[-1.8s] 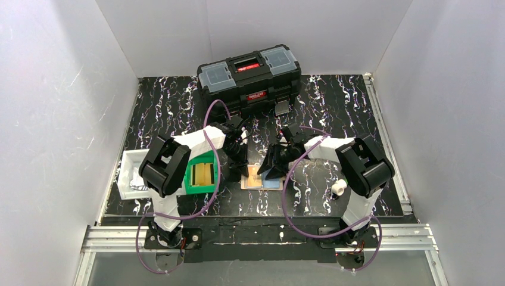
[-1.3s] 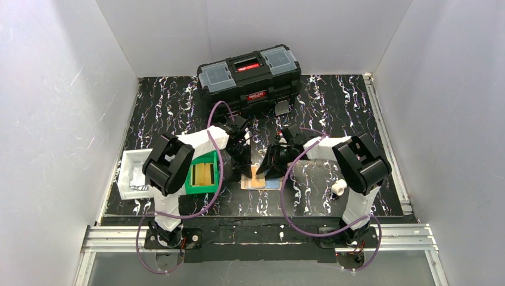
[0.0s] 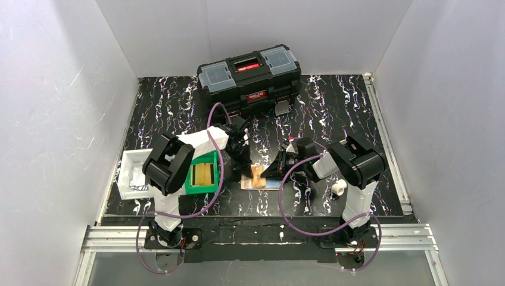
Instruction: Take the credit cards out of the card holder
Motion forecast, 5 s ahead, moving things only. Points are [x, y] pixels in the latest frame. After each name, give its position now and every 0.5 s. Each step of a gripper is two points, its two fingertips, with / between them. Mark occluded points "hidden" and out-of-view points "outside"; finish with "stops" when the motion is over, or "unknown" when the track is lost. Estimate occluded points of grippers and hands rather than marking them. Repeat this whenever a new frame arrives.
orange credit card: [259, 176] [260, 176] [261, 176] [261, 176] [267, 175] [274, 174] [273, 168] [270, 158] [266, 150] [255, 151] hidden
left gripper: [250, 177]/[253, 176] [250, 177]/[253, 176] [250, 177]/[253, 176] [250, 177]/[253, 176] [250, 177]/[253, 176] [248, 176]/[253, 175] [239, 168]/[254, 164] [248, 156]/[263, 147] [261, 150]/[267, 146] [256, 153]/[258, 151] [221, 158]/[224, 157]
right gripper: [260, 175]/[265, 178] [263, 175]/[266, 177] [264, 174]/[266, 176] [264, 174]/[266, 176] [270, 173]/[272, 175] [276, 172]/[278, 174] [276, 165]/[277, 167] [274, 155]/[275, 157] [271, 145]/[276, 155] [276, 141]/[285, 155] [279, 145]/[293, 157]

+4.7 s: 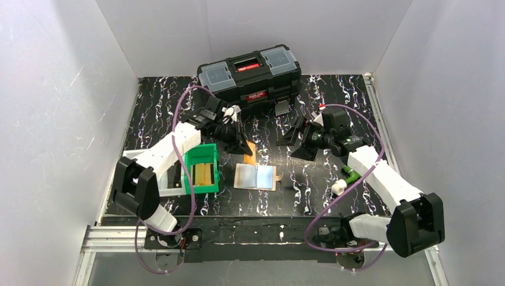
orange credit card: [249, 153] hidden hidden [203, 173] stops
left gripper: [250, 155]/[253, 153] [203, 159]/[206, 159] [201, 162]/[204, 162] [199, 165]/[207, 165] [200, 162]/[216, 160] [214, 157]/[234, 153] [213, 148]/[229, 141] [214, 148]/[230, 141] [213, 153]/[230, 147] [225, 165]/[239, 163] [231, 176]/[243, 172]
right gripper: [280, 141]/[290, 156] [279, 147]/[294, 159] [278, 149]/[294, 160] [278, 149]/[294, 160] [277, 152]/[294, 162] [265, 160]/[285, 167] [245, 171]/[263, 172] [244, 177]/[259, 176] [252, 178]/[258, 178] stops

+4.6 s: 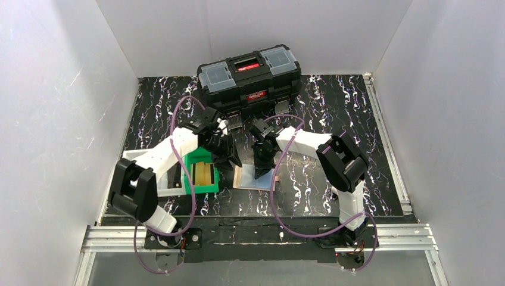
left gripper: [229, 168]/[241, 167] [232, 178]/[243, 173] [234, 179]/[244, 176] [235, 179]/[245, 176] [240, 180]/[245, 179] [243, 180]/[248, 179] [246, 179]/[250, 178] [249, 177]/[253, 176] [254, 175]/[260, 174] [260, 173]/[273, 171] [252, 169]/[267, 167]
right gripper: [255, 178]/[257, 178] [255, 178]/[257, 178] [255, 178]/[257, 178] [255, 178]/[257, 178] [255, 178]/[257, 178] [255, 178]/[257, 178] [260, 170]/[264, 171] [265, 162]/[271, 164] [271, 160]/[279, 162] [278, 166]/[286, 168] [276, 167]/[285, 170]

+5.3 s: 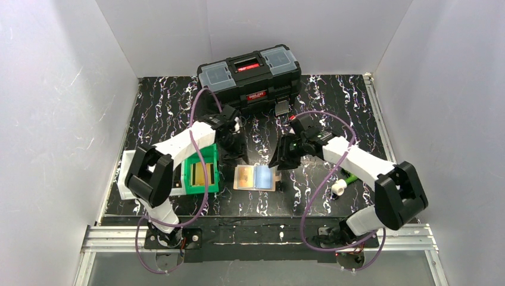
left gripper: [234, 164]/[248, 163] [234, 175]/[238, 175] [235, 177]/[238, 177] [235, 178]/[238, 177] [238, 179]/[241, 178] stops
right gripper: [268, 166]/[277, 169] [250, 172]/[256, 174] [251, 176]/[256, 178] [252, 176]/[258, 179] [253, 178]/[259, 180] [255, 179]/[258, 180] [254, 179]/[257, 180] [255, 180]/[258, 180] [258, 180]/[260, 180] [261, 180]/[264, 180] [262, 179]/[265, 180]

